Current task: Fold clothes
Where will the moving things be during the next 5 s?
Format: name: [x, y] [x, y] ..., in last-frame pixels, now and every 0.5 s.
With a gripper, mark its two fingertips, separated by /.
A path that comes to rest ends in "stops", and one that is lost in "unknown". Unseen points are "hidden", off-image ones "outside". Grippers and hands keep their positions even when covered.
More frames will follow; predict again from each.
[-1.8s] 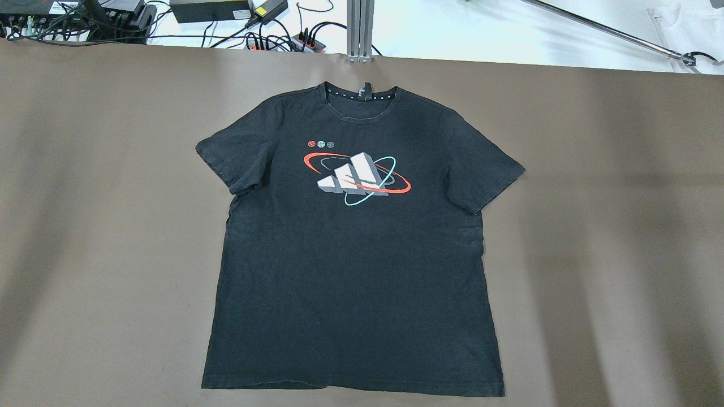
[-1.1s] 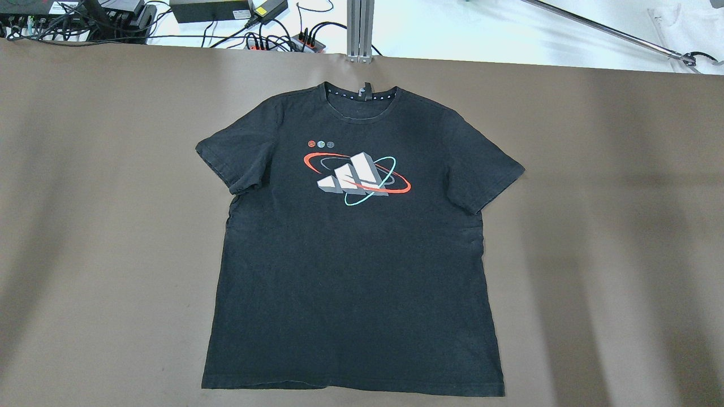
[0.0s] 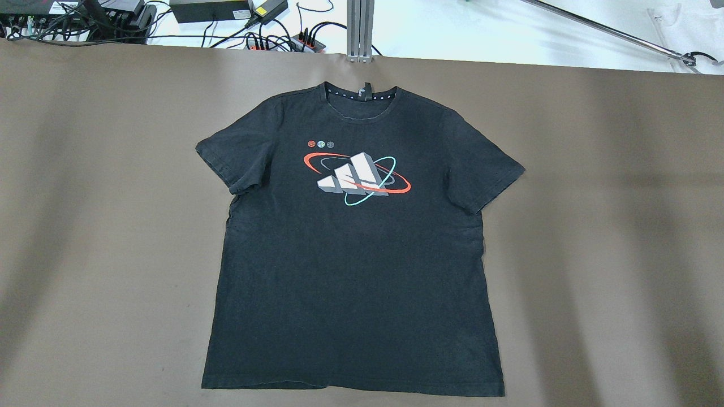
robot's left gripper: outside outside outside outside [52, 83]/[90, 101] [156, 115]/[191, 125] [188, 134]/[221, 142] [190, 141]/[218, 147] [203, 146]/[213, 148] [207, 142]/[208, 143] [222, 136]/[223, 136]
robot's right gripper: outside outside outside outside [592, 150]/[630, 139] [547, 147]/[583, 140] [540, 147]/[577, 141] [537, 150]/[573, 144] stops

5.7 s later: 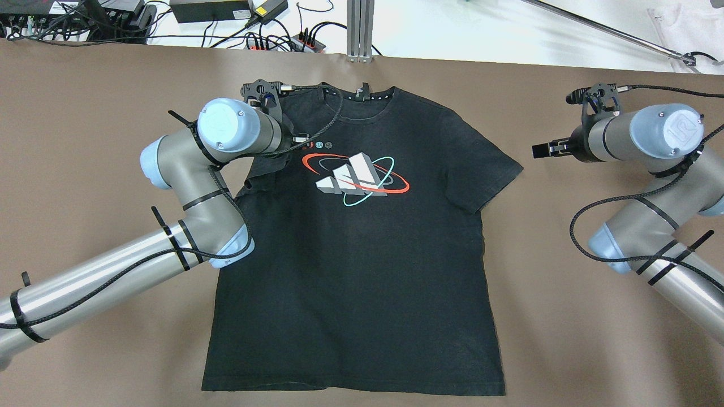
robot's left gripper: [294, 146]/[295, 146] [306, 157]/[308, 157] [317, 153]/[319, 153] [302, 140]/[331, 138] [296, 136]/[333, 132] [296, 136]/[333, 132] [295, 135]/[332, 132] [293, 136]/[330, 132] stops
robot's right gripper: [536, 152]/[572, 146] [534, 156]/[570, 150] [532, 158]/[568, 151] [531, 158]/[566, 152] [521, 151]/[556, 149] [507, 161]/[538, 162] [508, 170]/[535, 171] [507, 168]/[524, 169] [512, 165]/[513, 165] [485, 144]/[486, 144] [453, 140]/[453, 140]

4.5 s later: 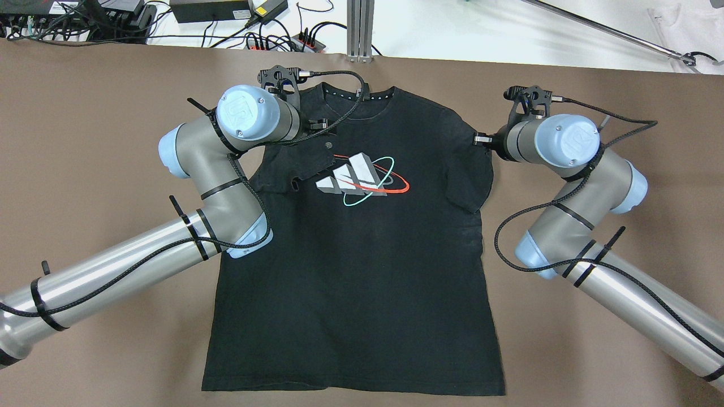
robot's left gripper: [290, 134]/[327, 132] [287, 135]/[325, 133] [285, 136]/[323, 134] [289, 137]/[326, 135] [273, 155]/[311, 149] [229, 222]/[266, 212] [223, 309]/[259, 291] [202, 382]/[239, 363] [184, 399]/[222, 382] [195, 394]/[220, 384] [197, 392]/[216, 384]
robot's right gripper: [486, 144]/[486, 144] [453, 140]/[454, 140] [436, 153]/[436, 153] [410, 153]/[432, 156] [412, 174]/[450, 177] [417, 234]/[454, 245] [429, 307]/[464, 326] [455, 354]/[490, 375] [457, 363]/[493, 384] stops

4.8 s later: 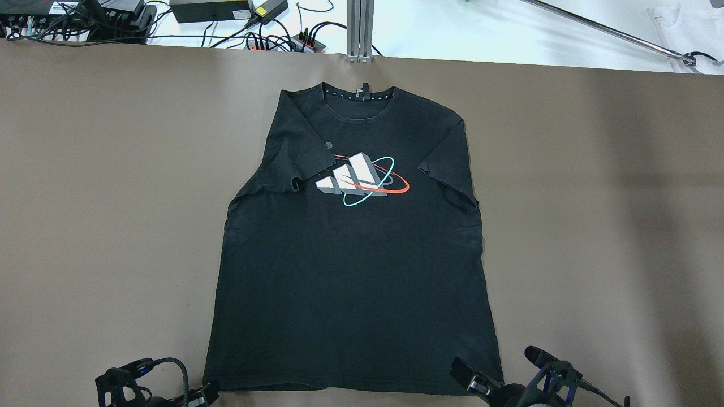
black printed T-shirt: [354, 246] [354, 246] [354, 246] [354, 246] [354, 246] [354, 246] [354, 246] [355, 246] [355, 246] [356, 241] [356, 232]
robot's left gripper: [195, 393]/[218, 384] [201, 388]/[211, 384] [209, 386]/[210, 385] [212, 386]/[213, 386] [216, 386]/[217, 386] [216, 386]/[217, 385] [217, 386]/[218, 385] [217, 386]/[218, 385] [216, 384]/[217, 384] [218, 367]/[219, 367] [232, 306]/[233, 306]
robot's right gripper: [457, 363]/[493, 384] [457, 363]/[493, 384] [465, 364]/[501, 384] [486, 373]/[523, 391] [495, 379]/[518, 390] [498, 382]/[508, 387] [498, 384]/[509, 390] [499, 388]/[506, 391] [496, 387]/[497, 387] [485, 361]/[485, 362] [479, 297]/[480, 297]

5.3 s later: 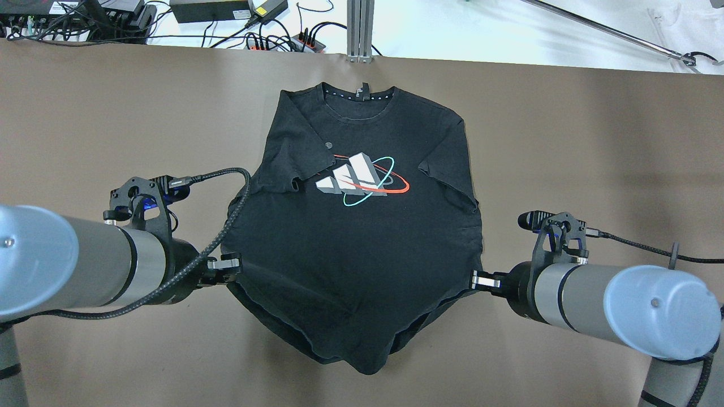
black printed T-shirt: [358, 225] [357, 270] [351, 321] [351, 308] [352, 290] [354, 271] [351, 260] [348, 251] [346, 246] stops
robot's left gripper: [232, 276]/[234, 276] [220, 374]/[222, 374] outside [214, 389]/[215, 389] [224, 278]/[226, 277] [218, 209]/[219, 209] [229, 169]/[230, 169] [235, 164]/[236, 163] [231, 163]/[232, 163] [210, 170]/[237, 169] [178, 237]/[218, 242]
robot's right gripper: [478, 281]/[479, 281] [492, 387]/[493, 387] outside outside [498, 315]/[499, 315] [516, 259]/[517, 259] [503, 226]/[504, 226] [499, 210]/[499, 210] [487, 205]/[489, 206] [466, 181]/[492, 185] [457, 189]/[496, 192]

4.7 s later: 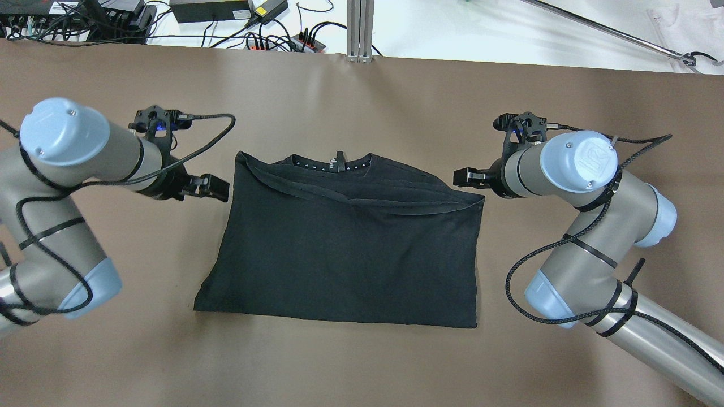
black printed T-shirt: [345, 245] [345, 245] [345, 245] [345, 245] [347, 245] [342, 238] [329, 218] [332, 206] [334, 194] [335, 188] [335, 188]
metal reacher tool: [620, 33] [620, 33] [620, 33] [620, 33] [620, 33] [675, 28] [615, 24] [606, 25] [597, 26] [593, 28] [561, 32]
robot's left gripper: [188, 197]/[226, 198] [177, 260]/[215, 266] [187, 285]/[223, 292] [197, 296]/[221, 301] [211, 299]/[218, 300] [204, 271]/[205, 271] [198, 183]/[200, 183] [237, 118]/[239, 119] [244, 111]/[245, 111] [218, 82]/[238, 88] [190, 90]/[224, 99]
robot's right gripper: [460, 183]/[499, 187] [455, 193]/[493, 196] [452, 200]/[490, 203] [455, 202]/[493, 205] [455, 203]/[493, 205] [454, 203]/[493, 205] [454, 203]/[493, 205] [456, 203]/[494, 206] [456, 204]/[494, 206] [451, 203]/[489, 207] [425, 212]/[461, 224]

